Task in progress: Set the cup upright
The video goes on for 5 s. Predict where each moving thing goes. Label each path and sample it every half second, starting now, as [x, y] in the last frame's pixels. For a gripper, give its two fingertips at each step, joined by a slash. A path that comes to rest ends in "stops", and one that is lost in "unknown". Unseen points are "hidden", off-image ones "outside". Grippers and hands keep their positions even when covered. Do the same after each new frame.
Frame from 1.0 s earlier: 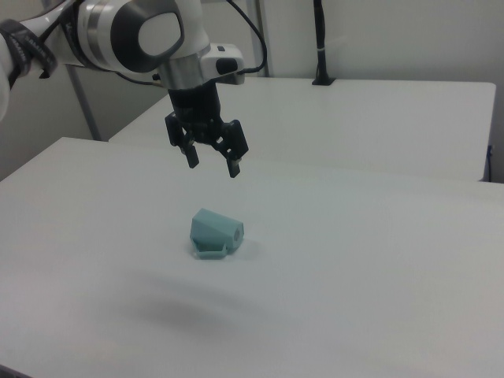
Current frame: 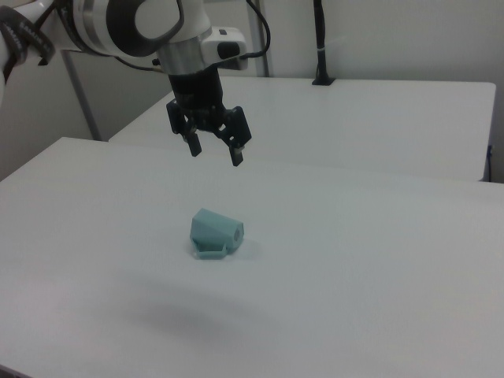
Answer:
teal mug: [216, 233] [216, 233] [216, 233] [216, 233] [216, 233] [216, 233] [216, 233] [217, 234] [216, 230] [207, 208] [202, 203]
gripper: [237, 160]/[199, 152] [206, 156]/[174, 152] [186, 159]/[164, 164] [170, 173]/[159, 189] [181, 190]/[174, 212] [200, 201]/[193, 223] [208, 209]/[202, 230] [214, 217]/[213, 224] [217, 217]/[217, 219] [212, 200]/[212, 201] [208, 187]/[207, 187]

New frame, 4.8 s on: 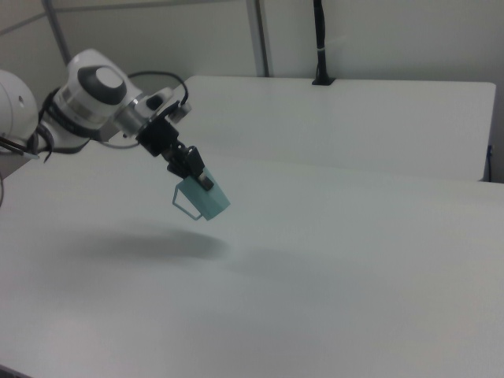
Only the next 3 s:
teal mug: [202, 195] [201, 216] [199, 237] [200, 249] stops
gripper: [210, 186]/[209, 186] [200, 203]/[198, 202] [212, 241]/[211, 240] [215, 252]/[214, 251] [217, 255]/[216, 254] [221, 256]/[214, 251] [226, 247]/[210, 237]

